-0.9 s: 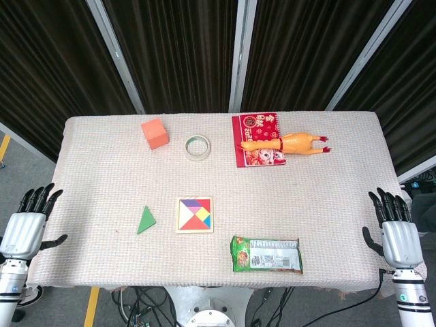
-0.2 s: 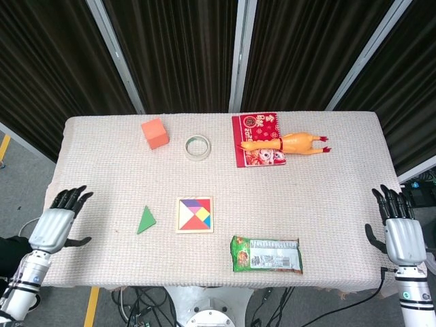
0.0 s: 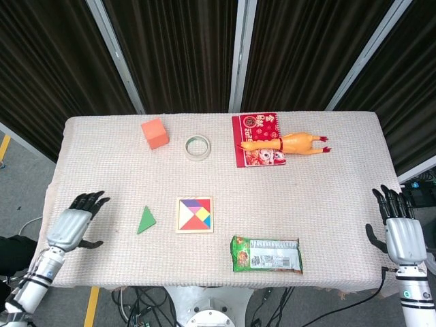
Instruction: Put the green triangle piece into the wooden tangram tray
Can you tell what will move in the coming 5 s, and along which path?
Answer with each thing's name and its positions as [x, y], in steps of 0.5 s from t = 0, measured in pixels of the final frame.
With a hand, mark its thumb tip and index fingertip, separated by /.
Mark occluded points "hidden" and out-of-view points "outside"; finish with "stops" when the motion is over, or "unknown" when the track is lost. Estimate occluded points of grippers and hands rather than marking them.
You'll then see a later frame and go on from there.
green triangle piece: [146, 221] [146, 221] [146, 221] [146, 221] [146, 221] [146, 221] [147, 221] [150, 220] [161, 216] [173, 211] [178, 210]
left robot hand: [102, 243]/[110, 198] [125, 238]/[136, 197] [131, 236]/[142, 197] [137, 237]/[147, 198] [138, 236]/[148, 200] [138, 236]/[147, 204] [139, 237]/[148, 205] [142, 236]/[151, 204] [153, 232]/[162, 200] [166, 227]/[174, 195] [171, 226]/[178, 194]

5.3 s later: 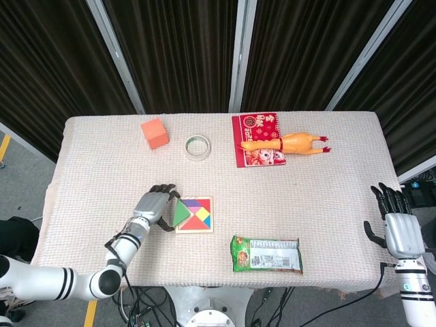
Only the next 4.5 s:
left robot hand: [174, 229]/[180, 198] [173, 229]/[178, 198] [171, 228]/[176, 196] [173, 228]/[177, 196] [174, 228]/[180, 198] [176, 229]/[182, 198] [178, 229]/[183, 199] [178, 230]/[184, 193] [154, 225]/[159, 183] [112, 218]/[115, 173]

